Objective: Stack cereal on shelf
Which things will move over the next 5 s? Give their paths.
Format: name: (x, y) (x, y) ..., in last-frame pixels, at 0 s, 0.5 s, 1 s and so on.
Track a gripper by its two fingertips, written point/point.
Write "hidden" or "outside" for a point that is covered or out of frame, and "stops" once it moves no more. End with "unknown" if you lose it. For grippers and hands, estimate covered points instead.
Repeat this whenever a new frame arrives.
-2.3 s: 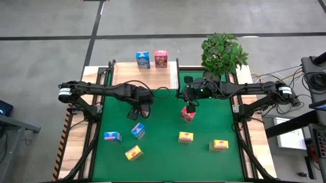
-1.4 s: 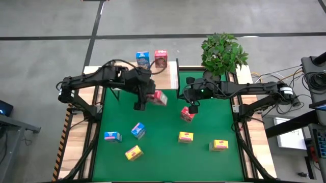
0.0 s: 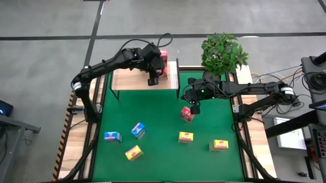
robot's left gripper: (161, 68)/(161, 73) (161, 64)/(161, 69) (161, 65)/(162, 71) (162, 64)/(162, 70) (162, 62)/(162, 68) (158, 69)/(159, 76) (150, 88)/(151, 95) (129, 105)/(131, 112) (128, 130)/(130, 136) (127, 143)/(132, 149) (129, 146)/(134, 155)
robot's right gripper: (180, 99)/(180, 99) (180, 99)/(180, 99) (180, 99)/(180, 99) (180, 99)/(180, 99) (180, 99)/(180, 99) (180, 99)/(180, 99) (180, 99)/(180, 99) (178, 97)/(178, 97) (176, 95)/(176, 95) (174, 93)/(174, 93) (173, 92)/(173, 92)

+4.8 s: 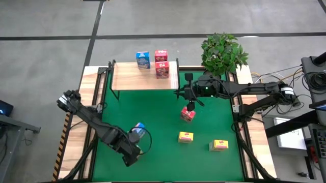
yellow cereal box: (134, 153) (134, 153) (134, 153) (134, 153) (134, 153) (135, 154) (144, 148) (152, 115) (147, 83) (135, 66) (125, 57)
robot's left gripper: (126, 147)/(130, 156) (130, 149)/(135, 157) (132, 148)/(136, 157) (131, 148)/(136, 156) (132, 149)/(135, 155) (134, 152)/(136, 158) (138, 147)/(138, 154) (147, 112)/(147, 119) (143, 77)/(144, 84) (131, 56)/(132, 62) (119, 53)/(120, 59)

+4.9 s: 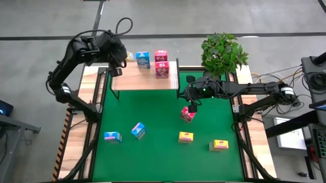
yellow cereal box: (125, 56) (124, 60) (124, 63) (124, 67) (124, 67) stops
robot's left gripper: (122, 53)/(123, 59) (120, 65)/(120, 69) (122, 65)/(122, 68) (124, 65)/(124, 70) (124, 63)/(124, 68) (122, 59)/(122, 65) (123, 58)/(124, 65) (123, 54)/(125, 61) (132, 67)/(135, 73) (125, 68)/(127, 72) (127, 69)/(129, 72)

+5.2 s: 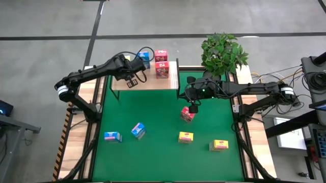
robot's left gripper: (127, 69)/(128, 72) (127, 67)/(128, 70) (127, 67)/(129, 70) (126, 67)/(128, 70) (123, 66)/(125, 70) (125, 71)/(127, 74) (136, 83)/(138, 87) (142, 96)/(142, 100) stops
robot's right gripper: (178, 97)/(178, 97) (178, 97)/(178, 97) (178, 97)/(178, 97) (178, 97)/(178, 97) (178, 97)/(178, 97) (178, 97)/(178, 97) (179, 99)/(179, 99) (180, 109)/(180, 109) (186, 109)/(186, 109) (188, 111)/(188, 110) (185, 116)/(189, 109)

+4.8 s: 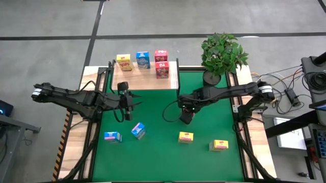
red cereal box: (187, 114) (187, 114) (187, 114) (187, 114) (185, 113) (176, 105) (165, 89) (163, 80) stops
robot's right gripper: (185, 115)/(189, 110) (185, 115)/(190, 109) (186, 116)/(191, 109) (187, 117)/(190, 111) (186, 116)/(188, 112) (178, 109)/(180, 103) (165, 92)/(166, 86) (166, 83)/(166, 78) (167, 82)/(167, 76) (167, 81)/(166, 73) (167, 79)/(167, 71)

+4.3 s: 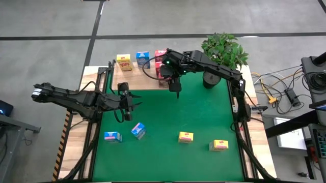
robot's right gripper: (166, 81)/(166, 74) (167, 80)/(166, 72) (171, 81)/(172, 75) (173, 77)/(173, 77) (172, 76)/(172, 76) (171, 75)/(171, 75) (170, 74)/(170, 74) (160, 70)/(160, 70) (154, 71)/(154, 71) (153, 79)/(153, 79) (158, 86)/(158, 86)

